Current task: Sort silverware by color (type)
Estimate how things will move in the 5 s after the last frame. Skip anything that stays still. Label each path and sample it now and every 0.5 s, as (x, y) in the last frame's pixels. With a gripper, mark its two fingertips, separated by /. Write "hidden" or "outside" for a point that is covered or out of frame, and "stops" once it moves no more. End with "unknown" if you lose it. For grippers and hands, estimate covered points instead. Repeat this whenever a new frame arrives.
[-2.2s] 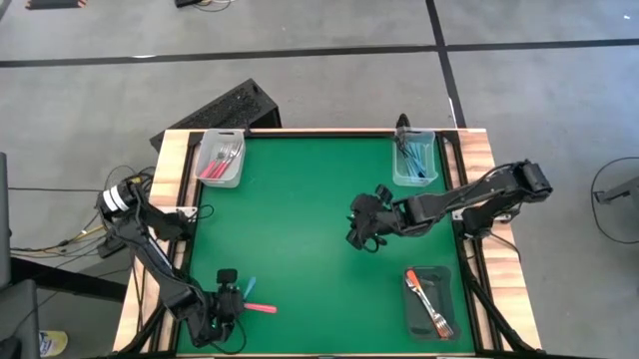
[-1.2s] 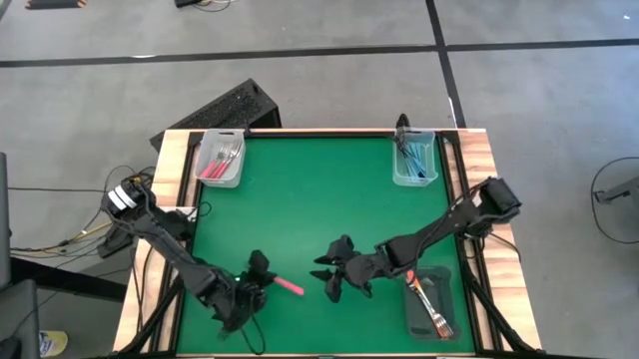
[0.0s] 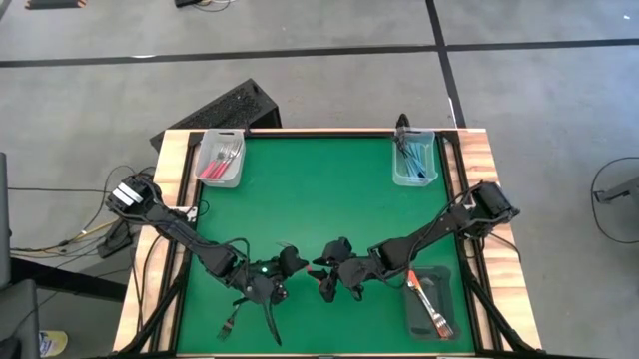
pink-handled fork: (300, 260) (272, 204) (251, 159) hidden hidden hidden hidden hidden (215, 161) stops
robot's left gripper: (307, 263)/(306, 265) (300, 221)/(300, 223) (239, 150)/(241, 152) (220, 158)/(222, 160) (214, 157)/(216, 160) (213, 160)/(221, 169) (234, 220)/(238, 227) (228, 293)/(230, 298) (240, 310)/(241, 319) (242, 302)/(248, 311) (239, 303)/(241, 309)
robot's right gripper: (308, 275)/(313, 264) (326, 243)/(332, 235) (334, 251)/(341, 241) (331, 256)/(337, 247) (331, 256)/(337, 246) (330, 255)/(336, 246) (330, 254)/(336, 245) (328, 248)/(335, 240) (329, 250)/(335, 242) (329, 252)/(335, 243) (331, 256)/(336, 247)

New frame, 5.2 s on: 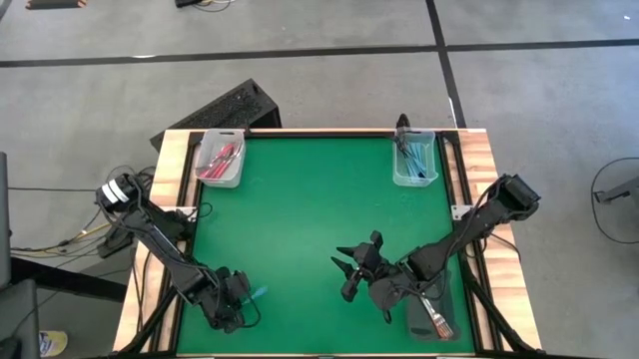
blue-handled fork: (241, 305) (253, 278) (263, 267) (270, 260) (296, 248) hidden (410, 158) stops
robot's left gripper: (239, 303)/(239, 304) (258, 275)/(258, 275) (280, 248)/(280, 248) (286, 262)/(286, 262) (286, 254)/(286, 256) (276, 210)/(278, 213) (273, 186)/(276, 189) (272, 190)/(274, 194) (262, 210)/(264, 214) (251, 201)/(253, 206) (244, 199)/(245, 203)
robot's right gripper: (331, 258)/(337, 248) (330, 255)/(336, 247) (315, 248)/(321, 240) (288, 268)/(292, 254) (286, 254)/(286, 254) (357, 178)/(357, 178) (412, 141)/(412, 141) (405, 151)/(413, 146) (360, 175)/(366, 167) (367, 199)/(367, 196) (382, 192)/(383, 191)

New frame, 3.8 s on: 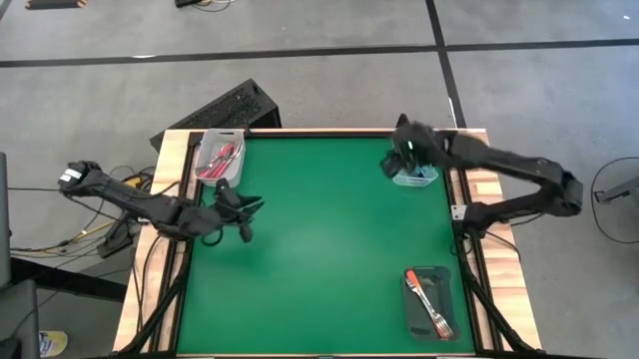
robot's left gripper: (262, 198)/(264, 201) (262, 212)/(263, 216) (248, 203)/(249, 207) (234, 192)/(235, 196) (234, 194)/(235, 198) (237, 198)/(238, 202) (240, 204)/(241, 208) (241, 204)/(242, 208) stops
robot's right gripper: (387, 152)/(397, 145) (352, 207)/(353, 200) (382, 199)/(382, 198) (380, 191)/(380, 191) (401, 198)/(401, 198) (404, 200)/(404, 199) (405, 201)/(404, 201) (400, 206)/(399, 205) stops

